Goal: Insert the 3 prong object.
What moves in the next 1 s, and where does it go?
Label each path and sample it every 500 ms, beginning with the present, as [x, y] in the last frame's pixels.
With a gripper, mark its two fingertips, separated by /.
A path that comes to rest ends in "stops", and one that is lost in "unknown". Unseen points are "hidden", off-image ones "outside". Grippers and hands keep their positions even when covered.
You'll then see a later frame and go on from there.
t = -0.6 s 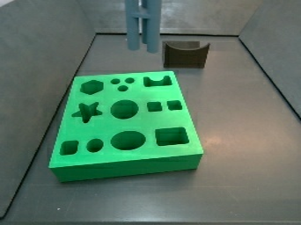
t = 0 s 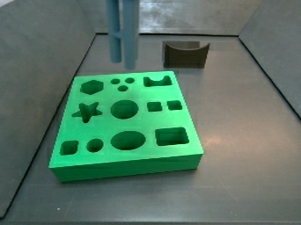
blue three-prong peg: [124, 17] [127, 29] [118, 40]
robot gripper: outside [106, 8]/[144, 16] [99, 19]/[132, 31]

